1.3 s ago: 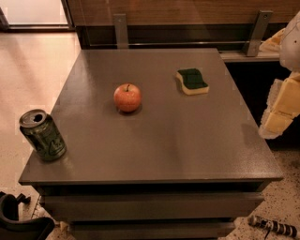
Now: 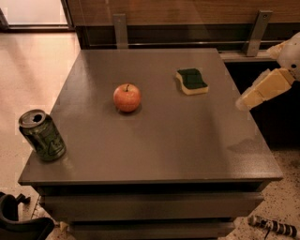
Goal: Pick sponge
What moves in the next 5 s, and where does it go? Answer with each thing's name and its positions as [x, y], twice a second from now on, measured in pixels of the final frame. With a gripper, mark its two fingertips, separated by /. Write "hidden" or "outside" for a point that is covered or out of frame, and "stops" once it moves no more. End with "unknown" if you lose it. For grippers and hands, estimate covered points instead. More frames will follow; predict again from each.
robot gripper with yellow fingers: [240, 106]/[268, 52] [221, 98]/[257, 54] [207, 88]/[250, 50] [203, 84]/[248, 48] [195, 88]/[239, 56] [189, 89]/[225, 64] [183, 90]/[211, 72] [180, 89]/[202, 77] [182, 88]/[200, 77] stops

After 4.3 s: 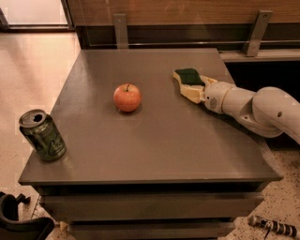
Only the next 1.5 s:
green and yellow sponge: [189, 81] [189, 79] [200, 70] [213, 55]
robot gripper with yellow fingers: [182, 88]/[199, 77] [183, 86]/[200, 76] [194, 77]/[211, 66] [210, 63]/[225, 50]

